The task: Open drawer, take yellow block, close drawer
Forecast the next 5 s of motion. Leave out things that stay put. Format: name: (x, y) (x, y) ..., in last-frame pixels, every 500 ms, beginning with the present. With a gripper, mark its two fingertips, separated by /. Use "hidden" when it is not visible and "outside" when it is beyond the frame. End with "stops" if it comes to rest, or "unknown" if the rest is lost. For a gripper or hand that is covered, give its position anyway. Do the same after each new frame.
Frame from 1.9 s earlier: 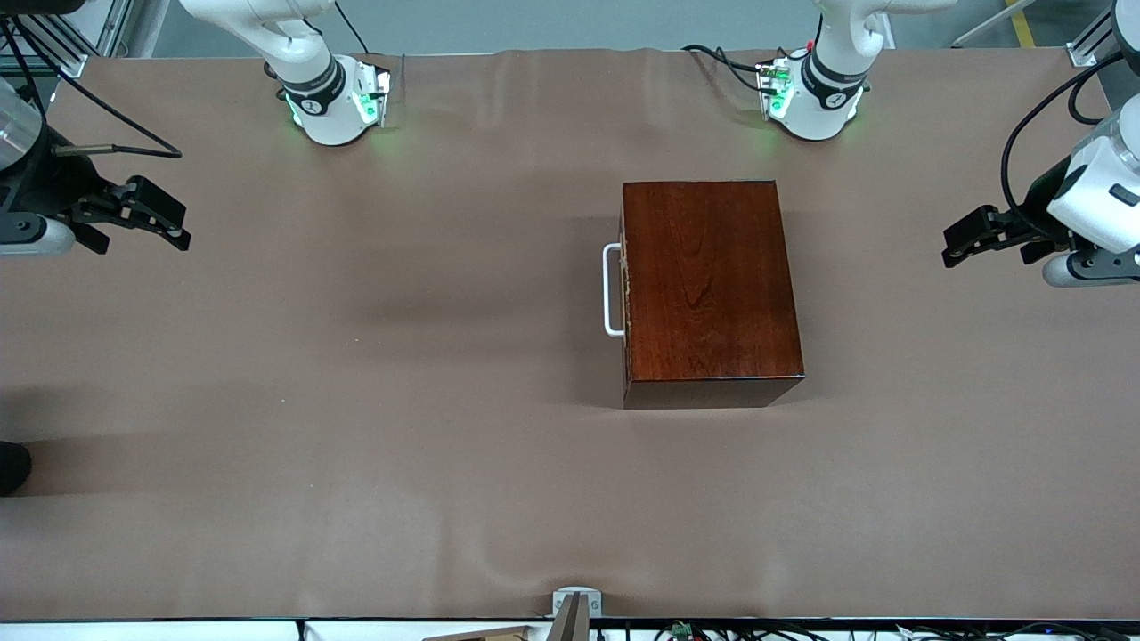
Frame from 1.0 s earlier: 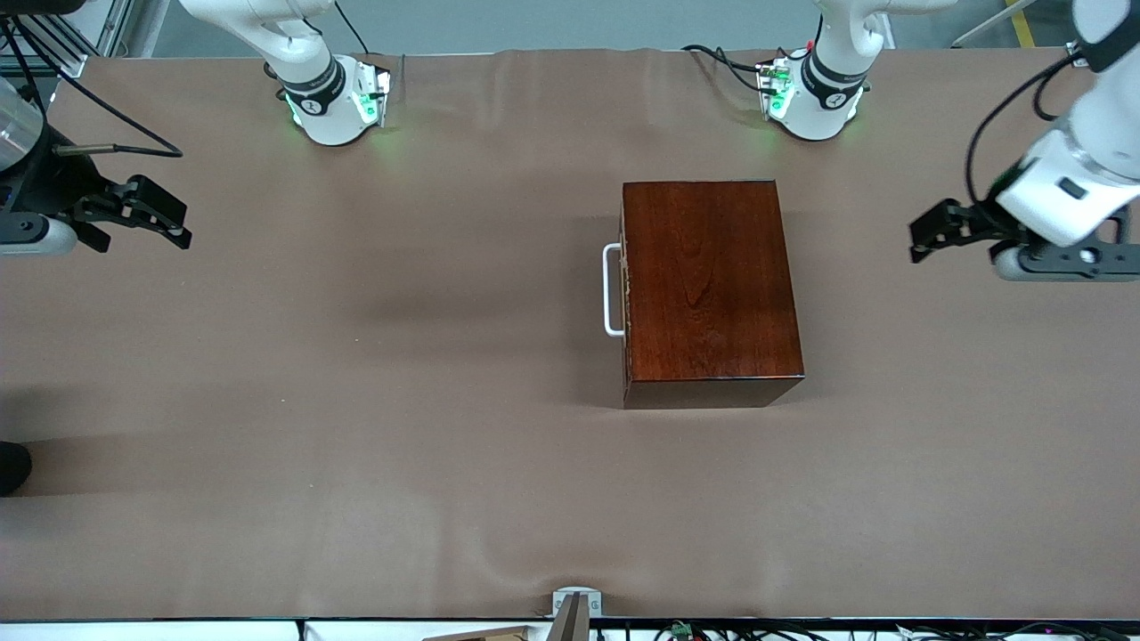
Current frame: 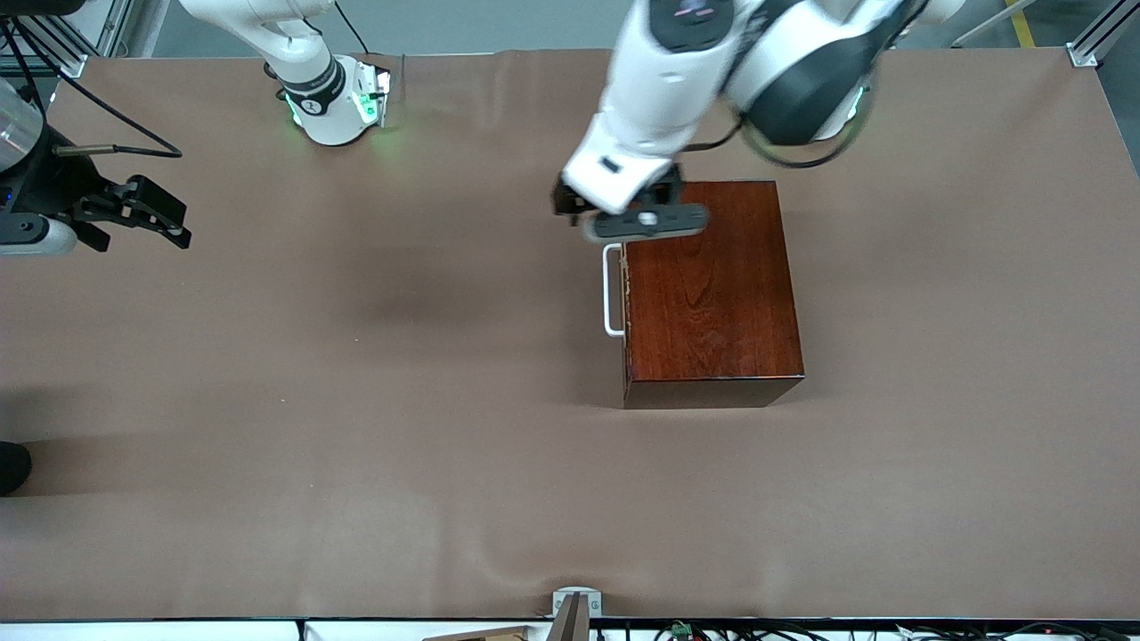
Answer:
wooden drawer with white handle: (696, 294) (696, 294) (696, 294) (696, 294) (696, 294) (694, 294) (677, 294) (656, 294) (640, 294) (624, 294) (610, 294)
yellow block: hidden hidden hidden hidden hidden hidden hidden (628, 294) (613, 295) (597, 296) (576, 297)
robot's left gripper: (575, 220)/(639, 214) (543, 242)/(597, 239) (560, 276)/(611, 270) (559, 287)/(608, 282) (561, 289)/(610, 284) (562, 292)/(610, 288) (533, 298)/(583, 293) (517, 297)/(566, 294) (503, 294)/(553, 293) (484, 291)/(535, 291) (458, 282)/(509, 285)
robot's right gripper: (111, 245)/(186, 242) (111, 245)/(186, 242) (111, 245)/(186, 242) (111, 245)/(186, 242) (111, 245)/(186, 242) (132, 245)/(205, 240) (149, 250)/(222, 244) stops

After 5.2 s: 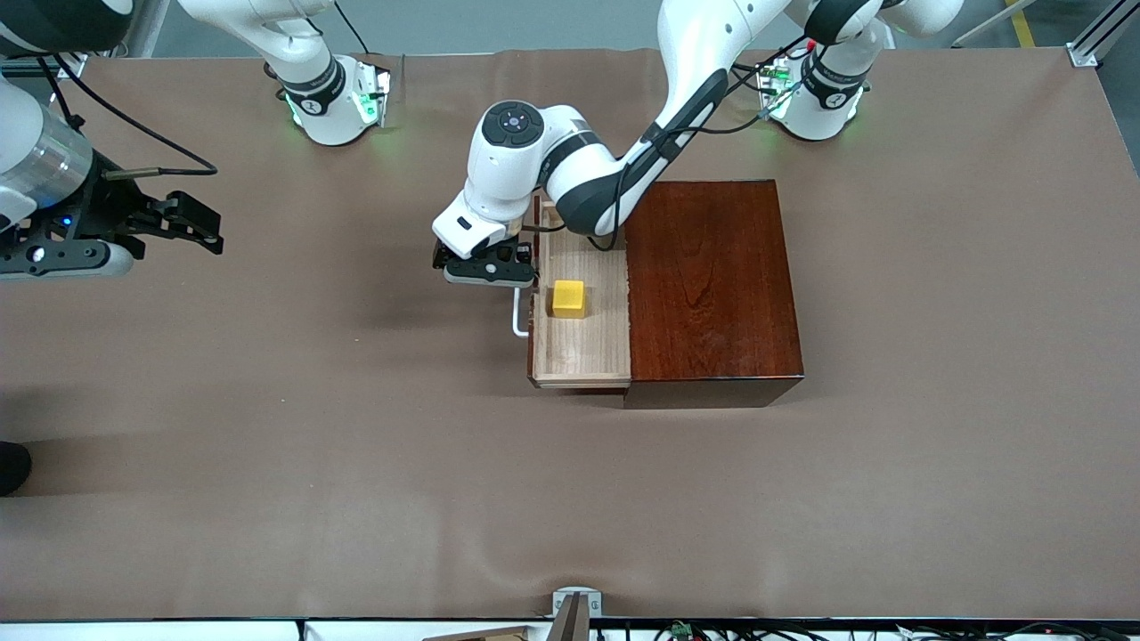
robot's left gripper: (451, 278)/(503, 282) (473, 284)/(531, 283) (674, 283)/(741, 266) (838, 260)/(909, 245) (947, 252)/(1023, 251) (944, 252)/(1020, 252) (941, 254)/(1017, 255) stops
robot's right gripper: (147, 252)/(219, 247) (145, 252)/(217, 247) (145, 252)/(217, 247) (159, 251)/(231, 244) (170, 251)/(242, 242) (242, 260)/(312, 245) (337, 283)/(397, 263) (313, 303)/(376, 291) (371, 266)/(431, 280) (413, 254)/(462, 285) (500, 246)/(534, 288)

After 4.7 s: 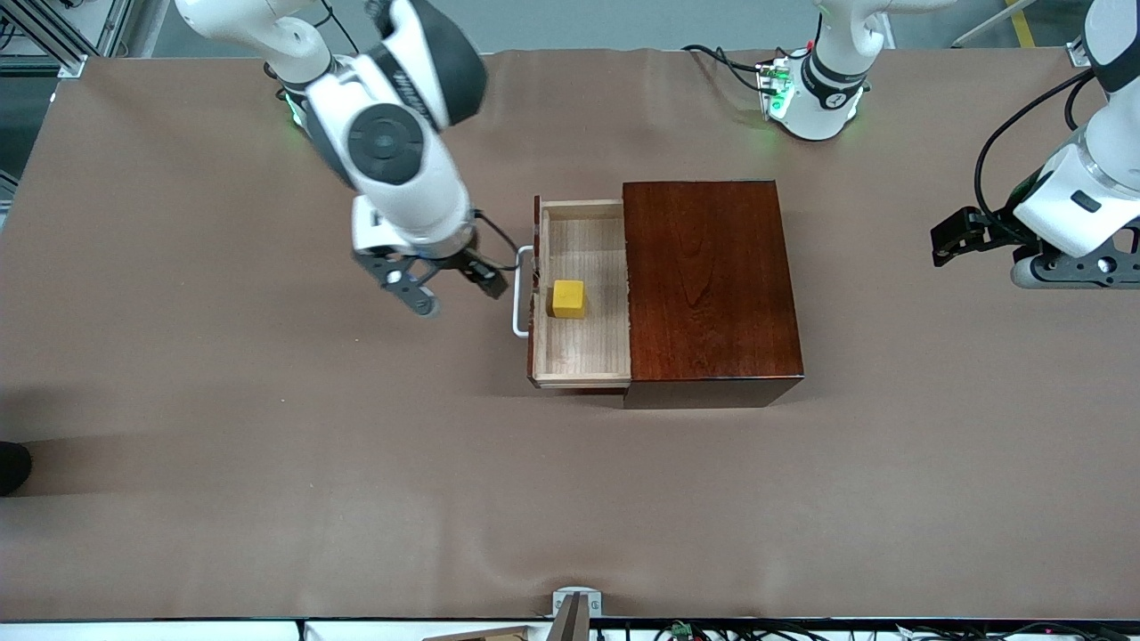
yellow block: (568, 297) (568, 297) (568, 297) (567, 301) (566, 305) (564, 310) (555, 320) (516, 325) (437, 322) (346, 316) (257, 326)
robot's left gripper: (939, 260)/(1014, 261) (941, 261)/(1016, 261) (944, 253)/(1021, 254) (941, 255)/(1017, 256) (939, 256)/(1015, 257) (938, 257)/(1013, 258) (937, 258)/(1013, 258) (929, 261)/(1004, 262) (896, 261)/(971, 267) (780, 234)/(848, 255) (626, 158)/(661, 212)
robot's right gripper: (446, 251)/(490, 287) (515, 251)/(543, 295) (547, 266)/(560, 313) (556, 274)/(569, 321) (566, 275)/(578, 320) (565, 294)/(572, 321) (557, 304)/(563, 334) (521, 314)/(529, 346) (432, 307)/(449, 338) (337, 302)/(363, 325) (242, 317)/(275, 330)

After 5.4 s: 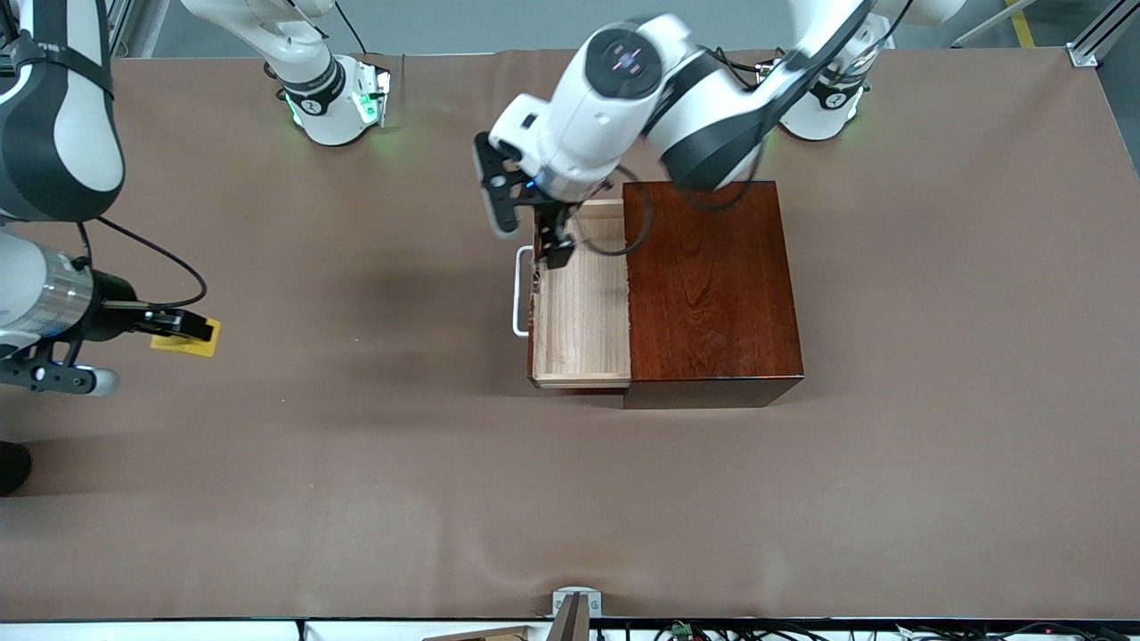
wooden drawer with white handle: (606, 294) (606, 294) (615, 294) (627, 294) (638, 294) (676, 294) (696, 294) stops
yellow block: (187, 337) (168, 374) (180, 390) (197, 403) (214, 415) (234, 414) (247, 411) stops
robot's left gripper: (523, 203)/(539, 259) (506, 260)/(512, 309) (515, 270)/(519, 316) (534, 259)/(538, 306) (552, 262)/(555, 309) (607, 259)/(613, 307) (618, 258)/(624, 306) (595, 267)/(615, 310) (625, 285)/(687, 301) (781, 294)/(851, 289) (905, 270)/(973, 251)
robot's right gripper: (173, 329)/(208, 333) (148, 367)/(186, 367) (170, 400)/(203, 400) (187, 403)/(216, 407) (199, 410)/(228, 413) (227, 408)/(253, 412) (233, 407)/(259, 410) (231, 401)/(275, 405) (199, 407)/(248, 409) (167, 370)/(221, 370) (143, 312)/(205, 308)

